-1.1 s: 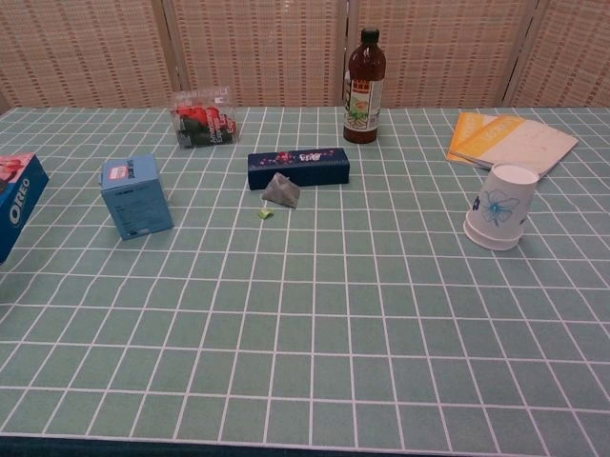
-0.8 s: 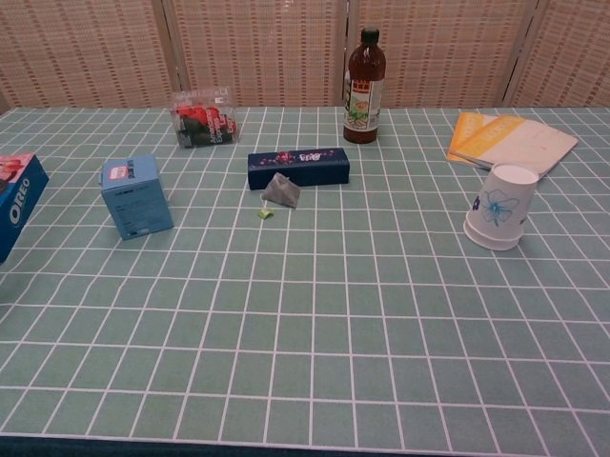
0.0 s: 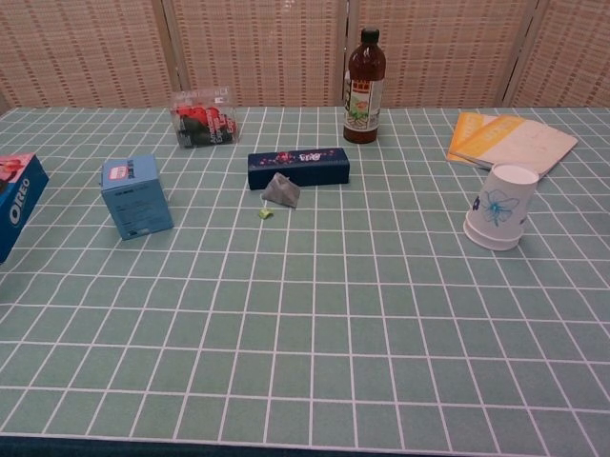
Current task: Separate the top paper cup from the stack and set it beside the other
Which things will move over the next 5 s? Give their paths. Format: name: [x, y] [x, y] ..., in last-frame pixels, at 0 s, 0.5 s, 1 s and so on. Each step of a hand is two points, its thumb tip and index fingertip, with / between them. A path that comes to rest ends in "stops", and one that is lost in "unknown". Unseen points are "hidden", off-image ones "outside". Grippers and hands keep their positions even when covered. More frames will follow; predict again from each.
white paper cup with blue flower: [502, 203] [502, 203] [502, 203] [502, 203] [502, 203] [502, 203] [504, 196] [517, 165] [553, 131] [578, 152] [581, 191]
five-fingered robot hand: outside [583, 165]/[538, 96] [541, 181]/[504, 122] [538, 190]/[503, 138] [537, 195]/[504, 150] [532, 195]/[506, 164] [527, 186]/[504, 161] [543, 154]/[519, 126] [588, 119]/[563, 89] [608, 141]/[590, 112] [607, 181]/[591, 155]

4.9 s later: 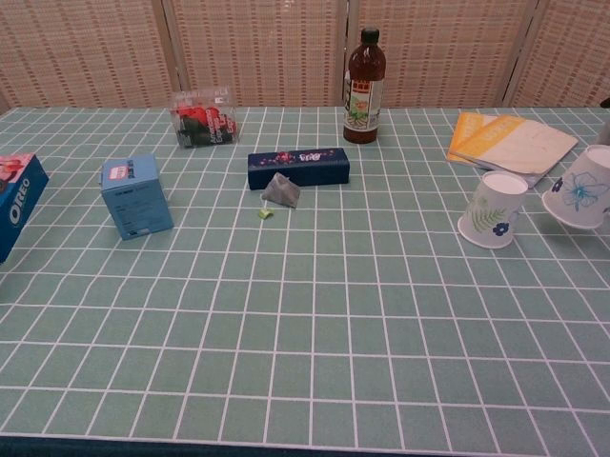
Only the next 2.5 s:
white paper cup with blue flower: [584, 188] [566, 205] [560, 206] stops
five-fingered robot hand: [608, 177]/[596, 151] [595, 195]/[574, 169] [587, 197]/[554, 148] [608, 157]/[574, 91] outside outside

